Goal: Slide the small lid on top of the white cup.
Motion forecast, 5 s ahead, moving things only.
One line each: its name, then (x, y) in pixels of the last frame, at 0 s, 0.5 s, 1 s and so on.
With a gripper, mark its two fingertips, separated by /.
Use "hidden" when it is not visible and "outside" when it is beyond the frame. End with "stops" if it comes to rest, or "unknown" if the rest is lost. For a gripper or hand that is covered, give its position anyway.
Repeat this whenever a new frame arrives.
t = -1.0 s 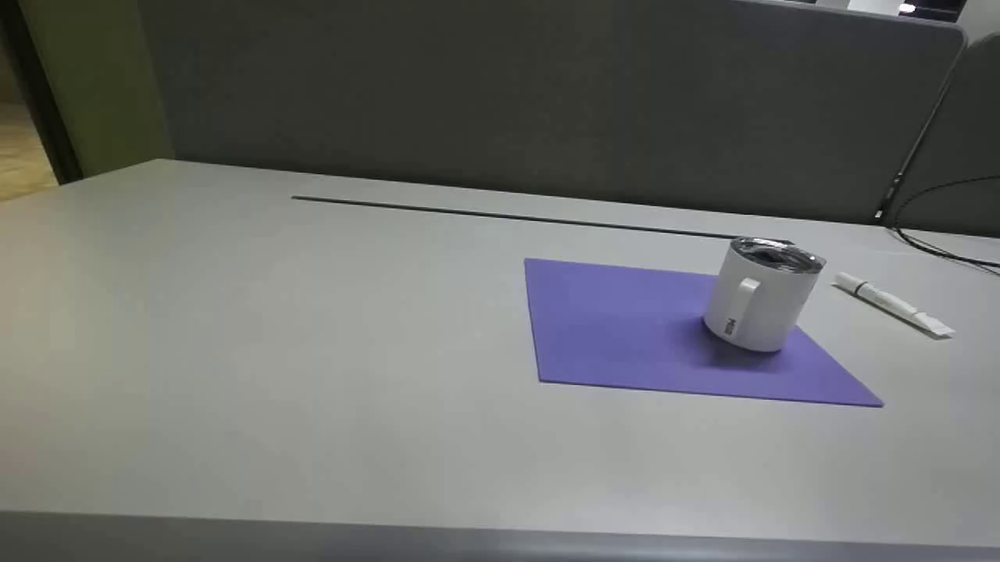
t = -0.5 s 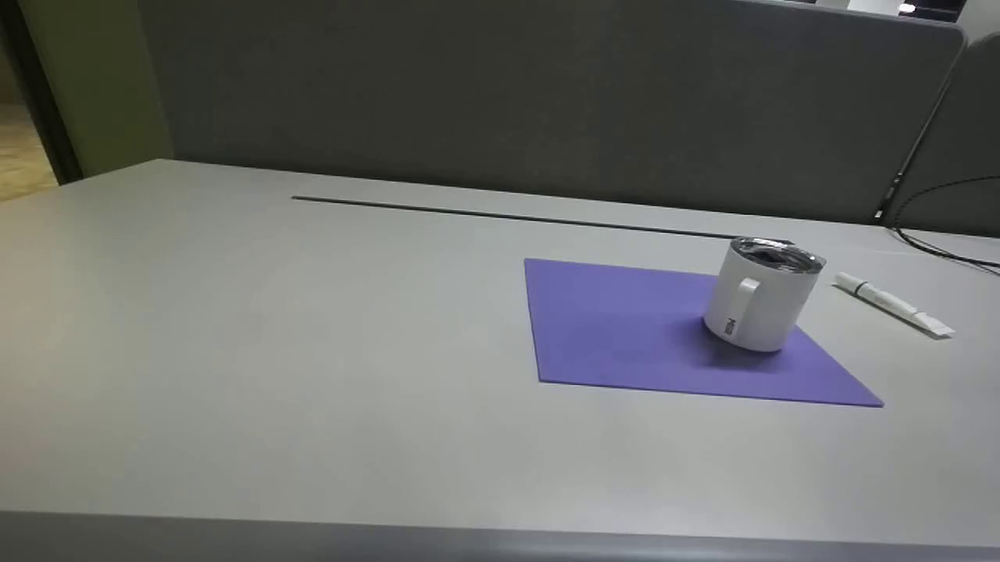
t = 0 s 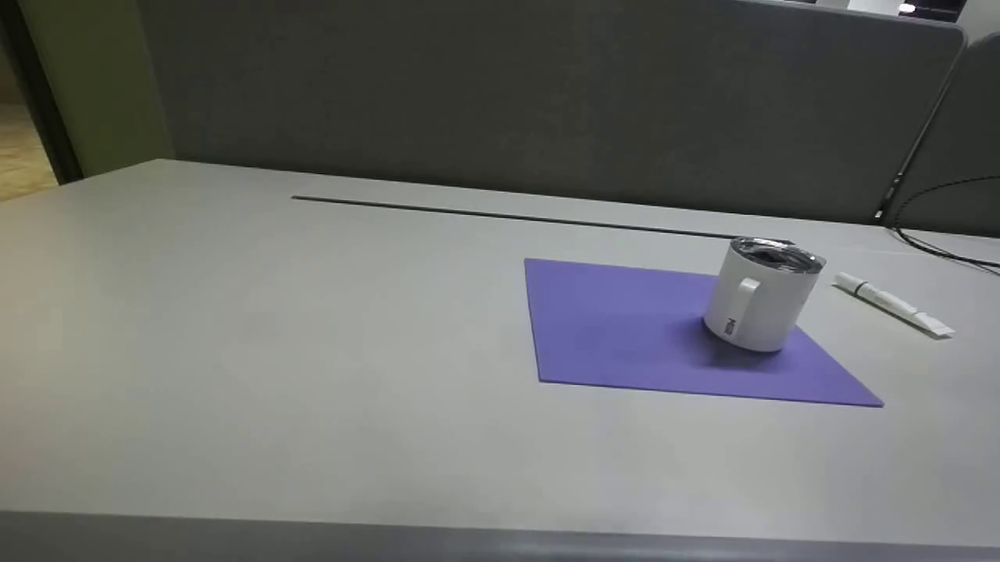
black robot gripper: outside (855, 112)/(895, 112) (849, 166)/(866, 169) (845, 180)/(857, 183) (827, 200)/(839, 203) (797, 236)/(808, 239) (782, 251)/(791, 254) (776, 255)/(785, 259) (770, 256)/(778, 259) (769, 252)/(778, 255) (766, 195)/(784, 198)

